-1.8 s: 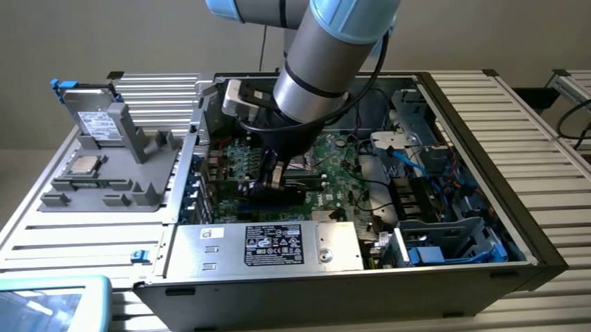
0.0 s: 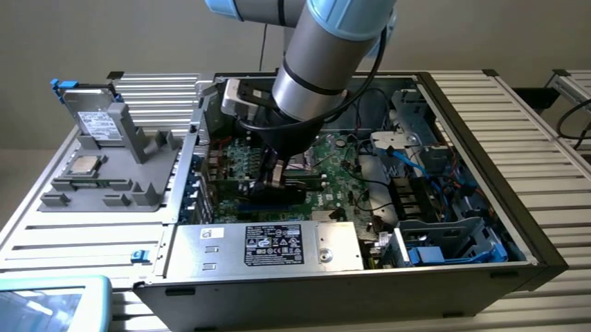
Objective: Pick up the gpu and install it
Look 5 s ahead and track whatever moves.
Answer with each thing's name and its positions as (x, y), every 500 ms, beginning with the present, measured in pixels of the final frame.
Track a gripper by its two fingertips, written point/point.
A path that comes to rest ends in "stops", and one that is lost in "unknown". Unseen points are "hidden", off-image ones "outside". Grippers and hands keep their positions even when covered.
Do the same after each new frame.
graphics card with black heatsink: (260, 193) (261, 193) (262, 193) (263, 193) (265, 193) (267, 192) (268, 190) (268, 187) stops
gripper: (260, 184)/(259, 193) (260, 185)/(260, 193) (262, 185)/(261, 194) (263, 186)/(262, 194) (267, 186)/(266, 195) (269, 187)/(269, 196) (269, 182)/(269, 191) stops

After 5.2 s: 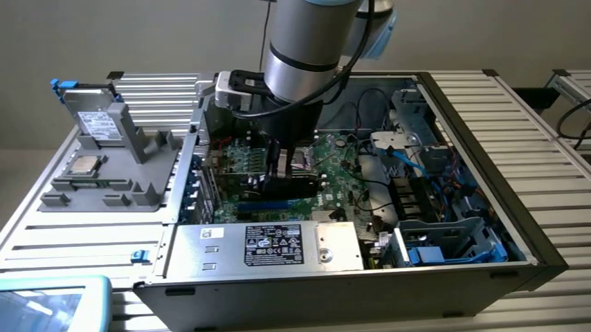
graphics card with black heatsink: (272, 186) (269, 188) (267, 189) (265, 191) (264, 192) stops

